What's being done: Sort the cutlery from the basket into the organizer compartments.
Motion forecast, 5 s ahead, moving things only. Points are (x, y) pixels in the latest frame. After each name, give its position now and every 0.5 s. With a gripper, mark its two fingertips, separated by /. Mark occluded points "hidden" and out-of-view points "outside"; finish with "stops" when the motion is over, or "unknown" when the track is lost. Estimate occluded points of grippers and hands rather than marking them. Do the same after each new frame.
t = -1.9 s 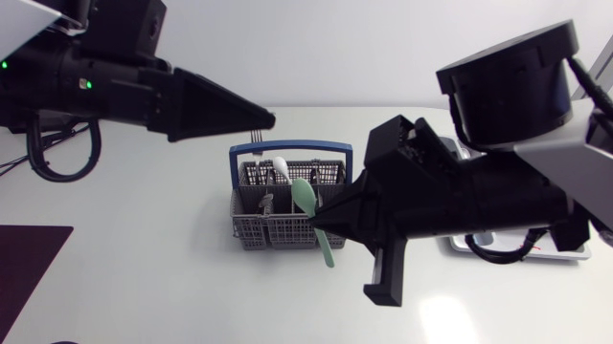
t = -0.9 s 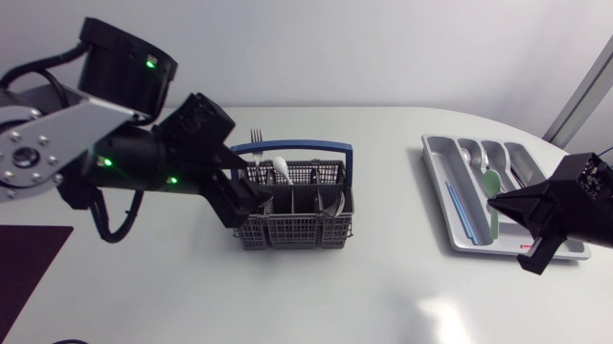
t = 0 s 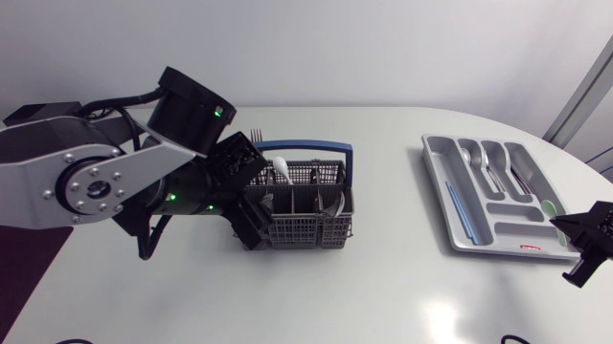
green plastic spoon: (555, 220) (554, 226) (536, 243) stops
robot's left gripper: (246, 188)/(270, 222) (245, 187)/(269, 221) (245, 188)/(269, 221) (241, 183)/(265, 217) (217, 188)/(243, 219) (210, 186)/(237, 215) (213, 193)/(236, 223) (217, 194)/(234, 221) (224, 207)/(241, 234) (227, 198)/(245, 226) (225, 200)/(244, 228)
robot's right gripper: (549, 222)/(549, 222) (550, 229)/(550, 229) (549, 235)/(554, 229) (521, 230)/(535, 213) (424, 192)/(441, 171) (357, 180)/(379, 161) (307, 174)/(332, 162) (274, 196)/(303, 187) (262, 200)/(289, 195) (253, 190)/(280, 188) (258, 202)/(281, 201)

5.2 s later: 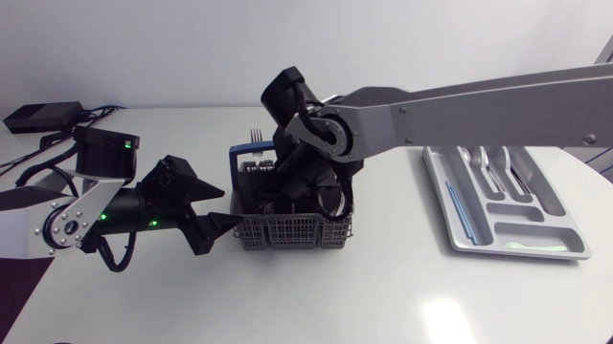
small metal spoon: (265, 208) (265, 208) (265, 208) (265, 210) (245, 213) (245, 213) hidden hidden (244, 210) stops
robot's left gripper: (225, 200)/(244, 228) (224, 203)/(243, 231) (222, 205)/(241, 233) (221, 206)/(240, 234) (220, 207)/(239, 235) (215, 209)/(235, 237) (209, 204)/(228, 232) (206, 198)/(226, 226) (213, 177)/(228, 202) (230, 202)/(238, 220) (234, 199)/(239, 215)
robot's right gripper: (257, 204)/(278, 203) (258, 203)/(273, 203) (258, 205)/(266, 205) (250, 207)/(254, 207) (231, 179)/(235, 179) (228, 201)/(237, 198) (237, 210)/(244, 203) (234, 222)/(241, 211) (245, 214)/(261, 190) (260, 237)/(279, 207) (263, 243)/(283, 211)

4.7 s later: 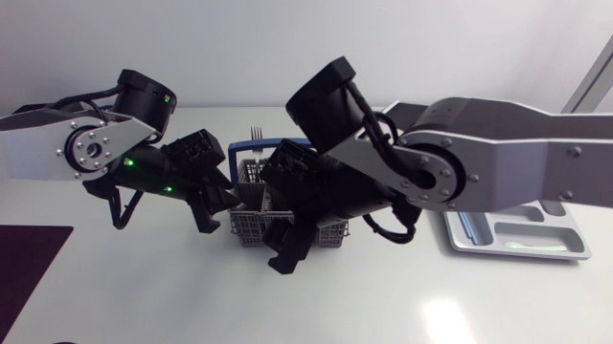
robot's left gripper: (233, 195)/(240, 211) (235, 201)/(240, 215) (242, 209)/(244, 215) (247, 211)/(247, 211) (246, 213)/(246, 213) (237, 209)/(238, 213) (231, 206)/(233, 212) (229, 207)/(232, 218) (233, 219)/(234, 221) (234, 221)/(234, 222) (237, 207)/(238, 207)
robot's right gripper: (263, 241)/(282, 210) (264, 246)/(284, 214) (267, 245)/(286, 213) (270, 244)/(291, 210) (274, 249)/(294, 215) (276, 251)/(296, 216) (278, 251)/(298, 215) (278, 248)/(299, 212) (279, 247)/(300, 210) (280, 246)/(301, 209) (284, 251)/(305, 213)

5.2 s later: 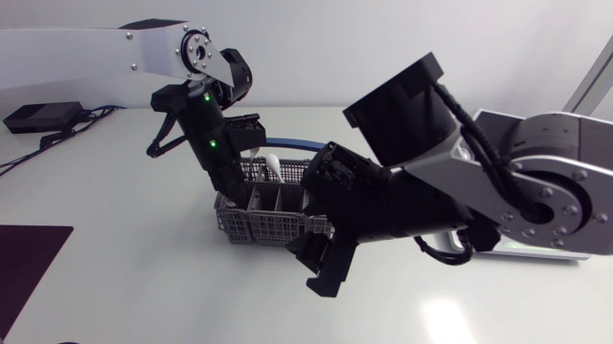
small metal spoon: (237, 207) (237, 196) (237, 186) (233, 170) (230, 159) (227, 168) (225, 183) (225, 192) (226, 195) (226, 196) (244, 198)
robot's left gripper: (237, 208)/(237, 208) (238, 192)/(238, 192) (238, 180)/(238, 180) (234, 170)/(234, 170) (226, 153)/(226, 153) (220, 168)/(220, 168) (220, 184)/(220, 184) (219, 196)/(219, 196) (221, 198)/(221, 198) (225, 199)/(225, 199) (228, 147)/(232, 151)
robot's right gripper: (285, 252)/(306, 215) (285, 253)/(306, 215) (285, 253)/(306, 215) (286, 252)/(308, 212) (284, 255)/(309, 208) (265, 256)/(288, 200) (238, 250)/(255, 194) (227, 226)/(241, 184) (227, 209)/(232, 193) (227, 203)/(227, 201) (246, 203)/(246, 203)

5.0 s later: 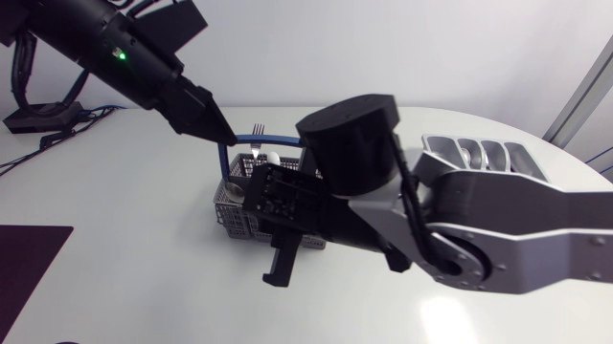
small metal spoon: (244, 198) (346, 208) (464, 214) (507, 215) (529, 235) (553, 233) (557, 226) (542, 232) (529, 239) (524, 242) (524, 242)
robot's left gripper: (228, 147)/(232, 151) (227, 147)/(233, 152) (258, 175)/(264, 182) (267, 187)/(273, 194) (269, 190)/(275, 197) (278, 190)/(284, 197) (280, 192)/(286, 199) (280, 192)/(286, 199) (274, 185)/(293, 207) (280, 201)/(297, 222) (299, 207)/(312, 220)
robot's right gripper: (246, 203)/(246, 203) (346, 214)/(346, 214) (455, 220)/(455, 220) (503, 223)/(503, 223) (524, 243)/(524, 243) (552, 234)/(552, 234) (554, 234)/(554, 234) (539, 239)/(539, 239) (532, 244)/(539, 231) (525, 229)/(548, 198) (489, 236)/(511, 201)

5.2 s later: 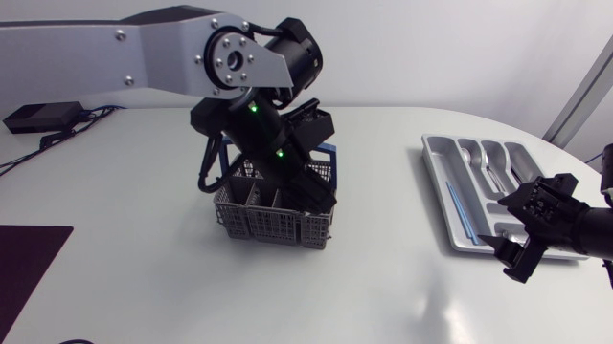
large metal spoon: (309, 211) (309, 213) (303, 194) (307, 177) (320, 177) (334, 186) (349, 194) (353, 197) (360, 196) (399, 178) (456, 149)
robot's left gripper: (307, 210)/(319, 221) (311, 217)/(313, 218) (301, 203)/(301, 203) (305, 175)/(305, 175) (322, 185)/(322, 185) (343, 215)/(343, 215) (351, 208)/(351, 208) (346, 200)/(346, 200) (346, 189)/(347, 190) (316, 118)/(328, 122) (252, 120)/(271, 129)
robot's right gripper: (475, 240)/(497, 205) (459, 242)/(480, 205) (451, 245)/(471, 206) (428, 237)/(448, 193) (391, 242)/(402, 187) (349, 241)/(355, 199) (342, 229)/(344, 211) (346, 228)/(347, 215) (345, 224)/(345, 223) (388, 202)/(388, 201) (455, 162)/(455, 162)

